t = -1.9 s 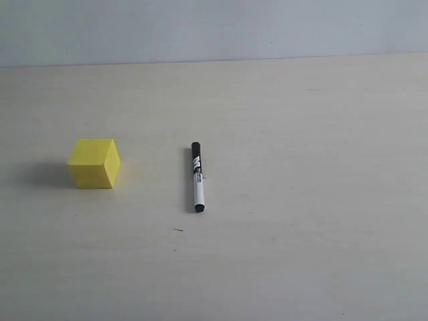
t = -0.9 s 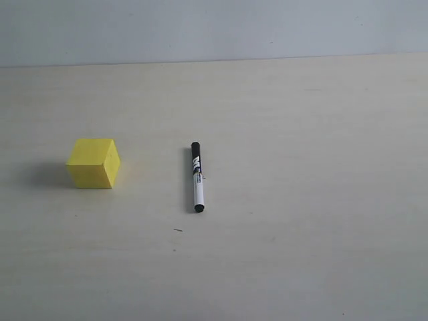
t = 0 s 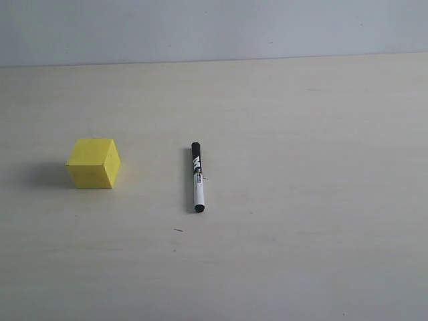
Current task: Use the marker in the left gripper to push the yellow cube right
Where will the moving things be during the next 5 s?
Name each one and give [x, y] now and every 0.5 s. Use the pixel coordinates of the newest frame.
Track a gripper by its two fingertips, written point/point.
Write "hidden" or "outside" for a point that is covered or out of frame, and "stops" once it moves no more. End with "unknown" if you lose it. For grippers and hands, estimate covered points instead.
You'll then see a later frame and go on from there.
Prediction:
robot's left gripper: outside outside outside [210, 120]/[210, 120] [218, 138]/[218, 138] [219, 140]/[219, 140] [228, 155]/[229, 155] [206, 147]/[207, 147] [200, 169]/[200, 169] [198, 168]/[219, 168] [188, 165]/[219, 165]

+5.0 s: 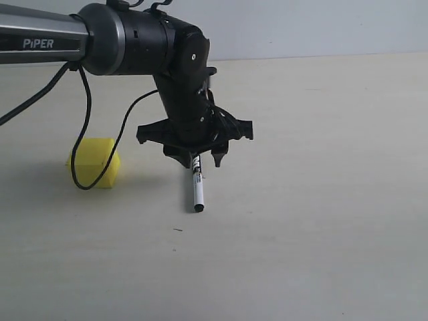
black and white marker: [198, 177] [198, 177] [198, 177] [198, 177] [198, 177] [201, 173] [202, 118] [120, 87] [35, 98] [6, 98] [13, 141]
robot's left gripper: [188, 165]/[219, 165] [183, 182]/[213, 183] [185, 187]/[215, 188] [185, 189]/[215, 189] [185, 189]/[215, 189] [196, 185]/[208, 185] [193, 122]/[205, 128] [105, 93]/[113, 103] [18, 99]/[19, 110] outside outside

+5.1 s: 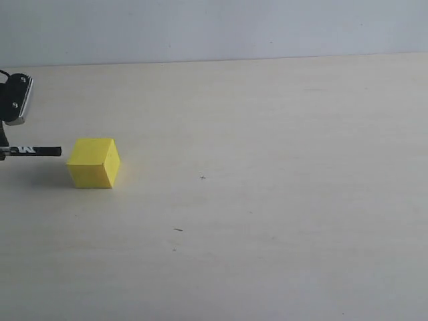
black and white marker: [17, 152] [28, 162] [54, 160] [62, 161] [69, 161] [79, 164] [98, 172] [117, 180] [119, 176] [118, 168] [135, 173]
yellow cube: [94, 163] [94, 163] [114, 165] [129, 167] [144, 169] [158, 171] [168, 172] [177, 173] [186, 171] [194, 169] [208, 166]
robot's left gripper: [0, 147]/outside [12, 159]/[7, 169] [44, 156]/[39, 166] [32, 151]/[27, 161] [69, 156]/[65, 166] [78, 162]/[73, 173] [74, 178]/[70, 188] [86, 189]/[83, 199] [101, 177]/[100, 188] [105, 171]/[106, 180] [135, 169]/[136, 179]

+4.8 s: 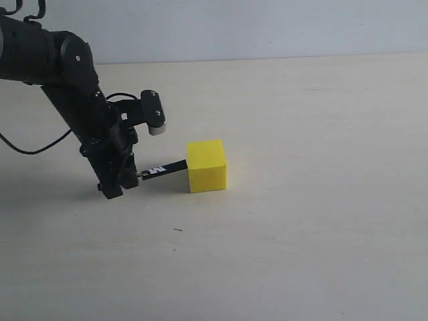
black and white marker: [144, 175] [121, 169] [121, 158] [130, 156] [135, 154] [131, 152] [173, 161] [158, 160] [195, 166] [187, 164] [200, 162]
yellow cube: [207, 166] [211, 165] [211, 165] [211, 165] [217, 166] [234, 167] [243, 168] [248, 168] [265, 168] [271, 169] [279, 169]
robot's left gripper: [131, 178]/[132, 188] [109, 169]/[107, 179] [112, 155]/[110, 165] [119, 157]/[116, 166] [145, 155]/[142, 165] [121, 151]/[119, 161] [161, 162]/[159, 172] [138, 161]/[136, 169] [184, 168]/[182, 177] [173, 163]/[172, 173] [198, 160]/[198, 169]

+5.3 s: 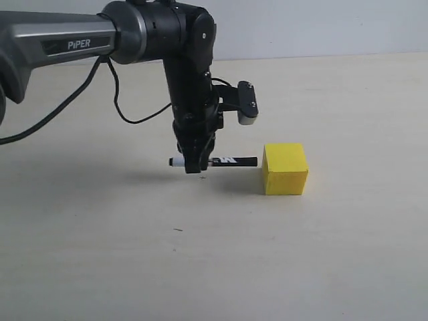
black and white marker: [213, 162] [214, 163] [215, 164] [227, 166] [241, 169] [253, 171] [265, 174] [277, 176] [284, 180] [274, 169] [294, 169]
yellow cube: [285, 169] [296, 170] [306, 170] [315, 171] [324, 172] [331, 173] [339, 173] [346, 174] [349, 175] [349, 175] [368, 177]
robot's left gripper: [202, 162]/[201, 171] [195, 159]/[194, 168] [214, 168]/[212, 177] [235, 164]/[234, 174] [228, 167]/[229, 177] [259, 167]/[262, 177] [246, 161]/[248, 171] [266, 175]/[267, 185] [268, 177]/[270, 188] [263, 168]/[264, 178] [279, 167]/[280, 177]

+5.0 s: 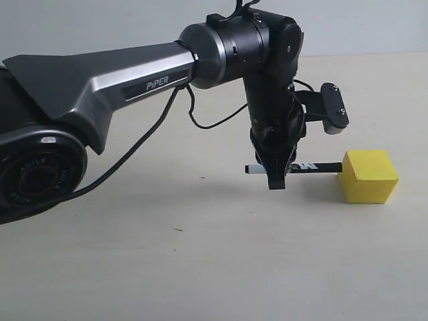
black and white marker: [294, 169] [262, 145] [230, 135] [204, 144] [202, 164] [203, 172] [201, 173] [199, 174] stops
robot's left gripper: [279, 167]/[280, 177] [250, 135]/[255, 145] [190, 148]/[198, 156] [207, 152]/[220, 152] [202, 183]/[213, 180] [202, 185]/[213, 182] [199, 188]/[214, 184] [195, 187]/[210, 183] [193, 172]/[209, 168] [196, 151]/[197, 151] [185, 119]/[186, 119]

